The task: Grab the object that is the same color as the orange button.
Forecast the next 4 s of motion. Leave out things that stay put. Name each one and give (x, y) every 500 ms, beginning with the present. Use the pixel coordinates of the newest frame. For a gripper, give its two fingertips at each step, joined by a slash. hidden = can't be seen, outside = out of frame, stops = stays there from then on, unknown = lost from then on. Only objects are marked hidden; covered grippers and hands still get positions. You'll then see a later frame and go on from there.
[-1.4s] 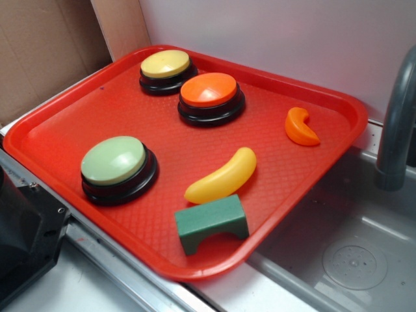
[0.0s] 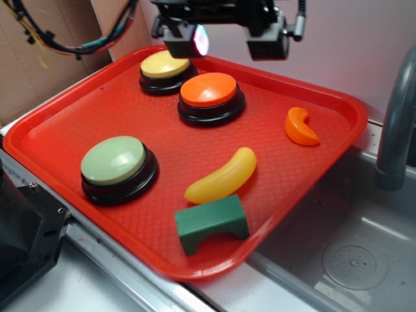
orange toy fruit slice: (301, 127) (301, 127) (301, 127) (302, 127) (310, 126) (293, 134) (276, 83) (235, 18) hidden
robot's right gripper: (210, 63)/(274, 62) (248, 111)/(308, 112) (282, 117)/(342, 115) (276, 125)/(332, 124) (304, 135)/(343, 134) (290, 141)/(321, 143) (272, 84)/(305, 86) (208, 6)/(240, 6) outside

